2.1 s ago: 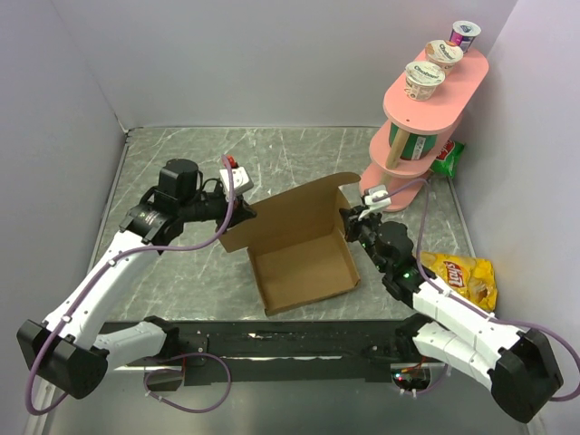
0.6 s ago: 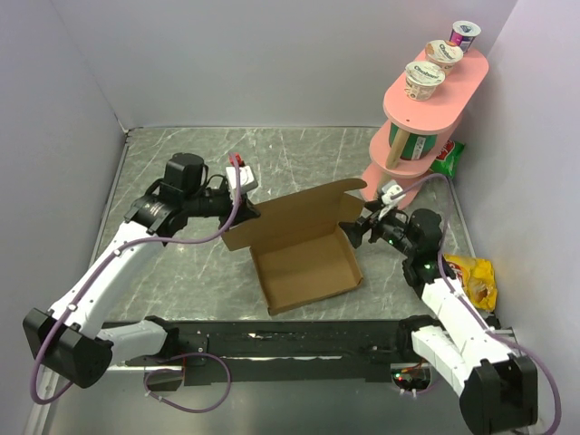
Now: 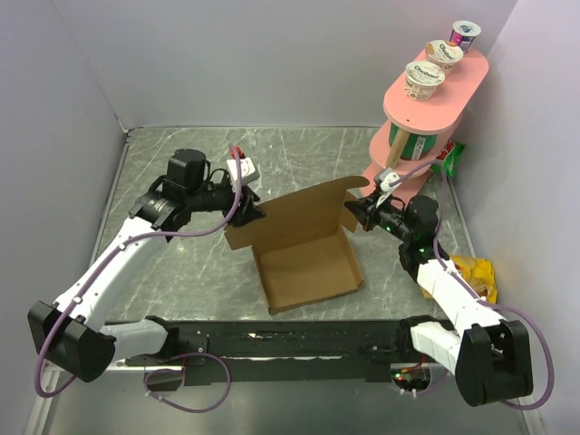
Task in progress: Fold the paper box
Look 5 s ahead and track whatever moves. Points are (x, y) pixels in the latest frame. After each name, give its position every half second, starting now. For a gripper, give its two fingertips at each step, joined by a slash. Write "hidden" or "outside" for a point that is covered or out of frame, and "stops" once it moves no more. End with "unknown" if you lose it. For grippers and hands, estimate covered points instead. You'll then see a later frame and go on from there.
brown cardboard box: (299, 245) (298, 229) (298, 220) (297, 221) (301, 219) (313, 213) (315, 214) (315, 214) (314, 216) (312, 220) (305, 228)
robot's left gripper: (259, 200)/(266, 215) (216, 168)/(242, 189) (208, 188)/(230, 203) (222, 176)/(237, 190) (241, 183)/(245, 186) (258, 187)/(258, 187) (272, 189)/(272, 189) (277, 187)/(277, 187) (276, 194)/(276, 194) (273, 201)/(273, 201) (269, 209)/(269, 209)
robot's right gripper: (345, 201)/(345, 201) (350, 201)/(350, 201) (354, 200)/(354, 200) (352, 201)/(352, 201) (353, 201)/(353, 201) (363, 194)/(363, 194) (366, 199)/(366, 199) (365, 202)/(365, 202) (365, 199)/(365, 199) (362, 200)/(362, 200) (355, 214)/(355, 214)

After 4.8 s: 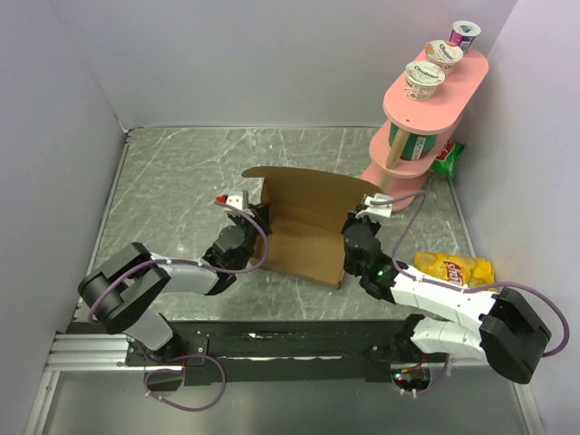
brown cardboard box: (308, 224) (300, 235) (295, 239) (295, 237) (299, 238) (303, 245) (304, 246) (304, 246) (303, 247) (301, 251) (301, 252)
robot's left gripper: (270, 204)/(270, 204) (268, 222)/(268, 222) (257, 232)/(275, 238) (236, 244)/(253, 255) (266, 196)/(289, 208) (273, 225)/(291, 233) (272, 231)/(290, 238) (271, 229)/(289, 238) (271, 230)/(290, 240) stops
robot's right gripper: (357, 207)/(357, 207) (349, 229)/(349, 229) (342, 237)/(342, 237) (344, 241)/(344, 241) (347, 245)/(347, 245) (344, 255)/(356, 258) (327, 259)/(359, 261) (331, 274)/(363, 270) (336, 253)/(367, 241) (307, 263)/(331, 252) (309, 264)/(333, 257)

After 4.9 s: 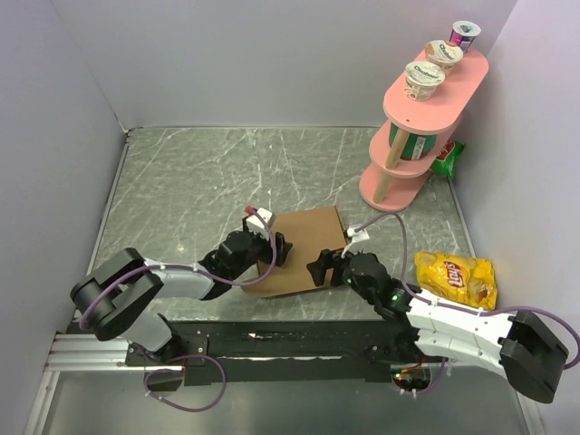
robot's left gripper: (271, 233)/(291, 243) (262, 220)/(287, 230) (233, 236)/(256, 239) (235, 236)/(254, 237) (244, 234)/(262, 237) (220, 227)/(243, 231) (225, 231)/(248, 238) (228, 228)/(250, 239) (233, 224)/(255, 233) (230, 215)/(250, 218) (223, 217)/(244, 220)
robot's right gripper: (308, 264)/(331, 259) (321, 239)/(347, 234) (335, 243)/(357, 241) (331, 243)/(350, 242) (327, 247)/(341, 248) (335, 246)/(341, 247) (339, 246)/(342, 247) (341, 246)/(342, 246) (350, 248)/(350, 248) (308, 261)/(328, 239) (294, 295)/(303, 265)

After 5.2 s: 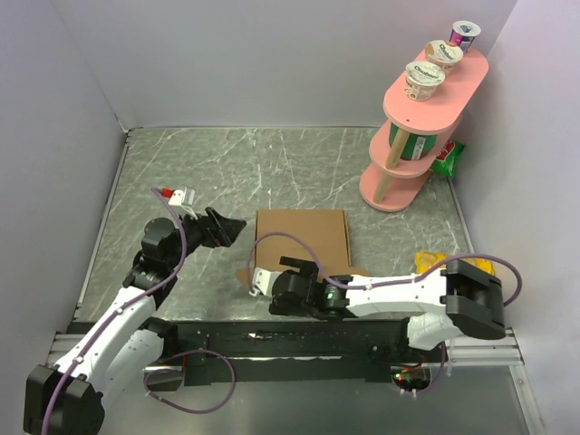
brown cardboard box: (302, 250) (304, 244) (307, 227) (310, 210) (308, 198) (307, 187) (305, 176) (302, 205) (296, 224) (292, 227) (290, 227)
robot's left gripper: (222, 219)/(244, 221) (219, 215)/(240, 218) (217, 214)/(239, 217) (217, 213)/(239, 217) (220, 206)/(241, 213) (224, 174)/(247, 180) (220, 168)/(242, 174) (214, 177)/(235, 185) (226, 225)/(243, 229) (232, 218)/(250, 219) (237, 206)/(254, 207)
robot's right gripper: (293, 294)/(300, 265) (297, 272)/(300, 259) (304, 249)/(310, 237) (307, 216)/(314, 204) (304, 173)/(313, 161) (302, 151)/(302, 151) (300, 154)/(300, 154) (304, 177)/(304, 177) (297, 203)/(297, 203) (293, 202)/(293, 202) (287, 206)/(287, 206)

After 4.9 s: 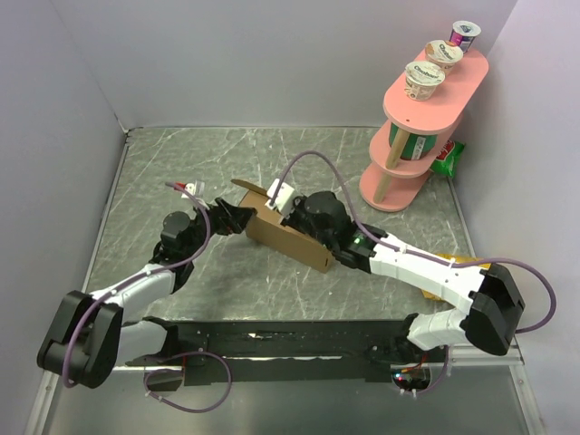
brown cardboard box: (291, 227) (287, 227) (285, 227) (294, 233) (296, 232) (299, 231) (299, 232) (299, 230) (303, 228) (310, 233) (319, 242)
robot's left gripper: (236, 208)/(254, 208) (238, 203)/(254, 203) (216, 206)/(237, 209) (210, 208)/(233, 215) (220, 194)/(243, 209) (223, 184)/(240, 202) (231, 183)/(247, 201) (240, 184)/(248, 192) (250, 188)/(251, 189) (256, 191)/(256, 192) (261, 212)/(261, 212)
robot's right gripper: (289, 204)/(289, 204) (281, 213)/(281, 213) (286, 207)/(286, 207) (296, 209)/(296, 209) (297, 207)/(297, 207) (301, 201)/(301, 201) (301, 204)/(301, 204) (301, 202)/(301, 202) (307, 196)/(307, 196) (304, 201)/(308, 196) (304, 212)/(317, 195)

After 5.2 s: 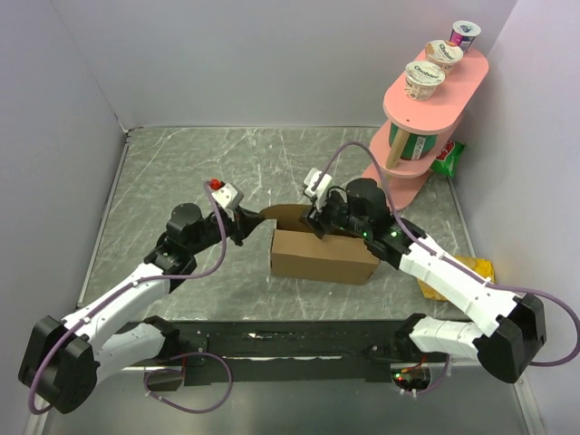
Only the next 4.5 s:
brown cardboard box: (324, 246) (324, 249) (324, 253) (324, 255) (322, 256) (317, 259) (313, 262) (313, 261) (316, 259) (319, 256)
robot's left gripper: (263, 217)/(263, 217) (260, 215)/(270, 227) (268, 214)/(271, 218) (270, 215)/(276, 225) (274, 218)/(274, 219) (272, 219)/(272, 219) (271, 218)/(271, 218) (266, 225)/(266, 225) stops
robot's right gripper: (299, 218)/(310, 201) (294, 212)/(294, 211) (294, 217)/(294, 215) (293, 218)/(293, 218) (295, 217)/(295, 217) (292, 217)/(292, 217) (289, 216)/(289, 216) (291, 227)/(311, 207) (298, 240)/(309, 232) (298, 257)/(307, 253)

